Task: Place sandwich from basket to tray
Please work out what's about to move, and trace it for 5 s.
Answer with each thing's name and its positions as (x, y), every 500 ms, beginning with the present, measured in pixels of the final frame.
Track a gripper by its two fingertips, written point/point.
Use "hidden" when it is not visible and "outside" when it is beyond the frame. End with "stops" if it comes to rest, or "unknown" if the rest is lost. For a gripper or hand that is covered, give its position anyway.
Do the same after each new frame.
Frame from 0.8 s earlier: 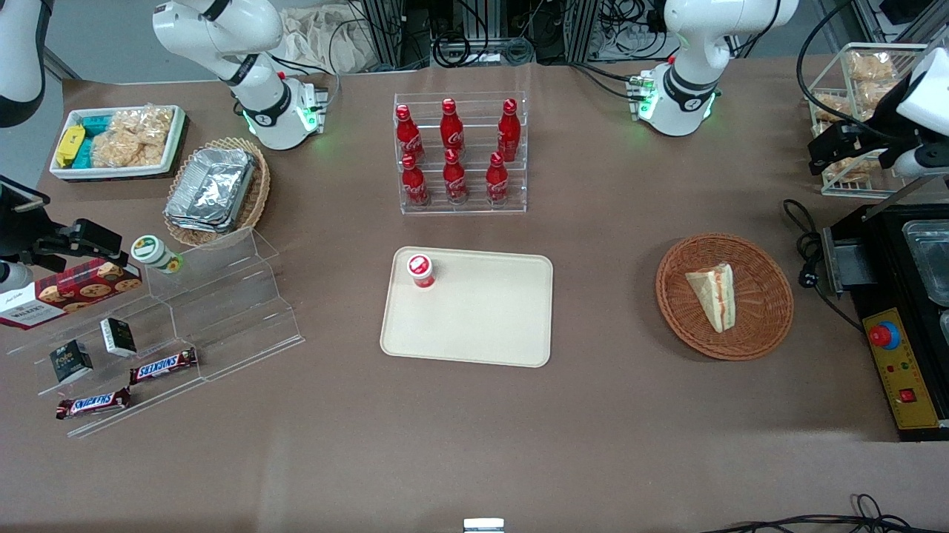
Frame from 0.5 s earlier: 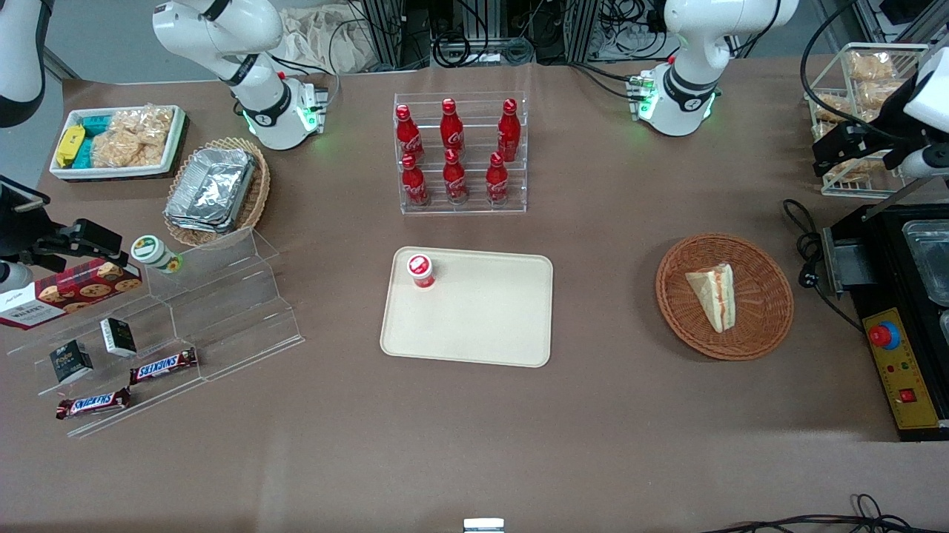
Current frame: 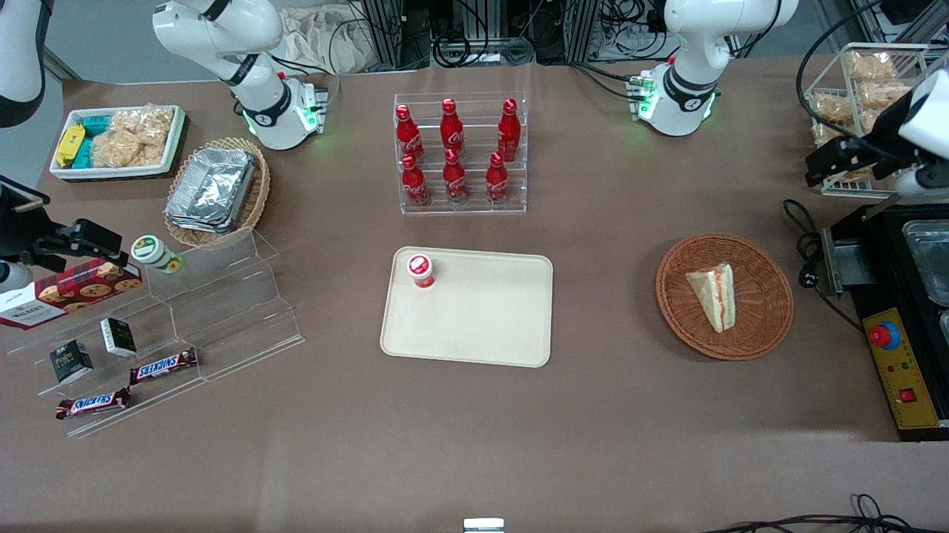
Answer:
wrapped triangular sandwich: (715, 295) (715, 295) (715, 295) (715, 295) (715, 295) (720, 301) (745, 295) (748, 248) (658, 203) (569, 247) hidden
gripper: (810, 191)/(870, 184) (778, 252)/(828, 238) (746, 296)/(787, 277) (714, 302)/(749, 286) (705, 304)/(736, 289) (713, 303)/(727, 297) (741, 310)/(758, 303) (757, 251)/(779, 246) (640, 185)/(662, 180) (549, 236)/(568, 230) (516, 291)/(532, 286)

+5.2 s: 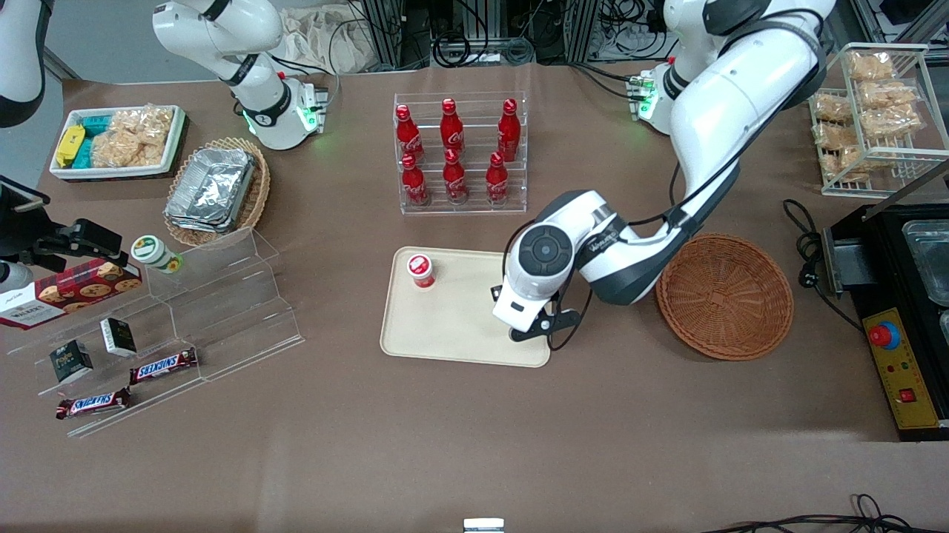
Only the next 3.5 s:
gripper: (516, 301)/(531, 296) (525, 313)/(539, 309) (516, 319)/(545, 309) (523, 328)/(561, 305) (606, 311)/(646, 277) (675, 297)/(725, 270) (772, 273)/(831, 257) (810, 231)/(872, 221)

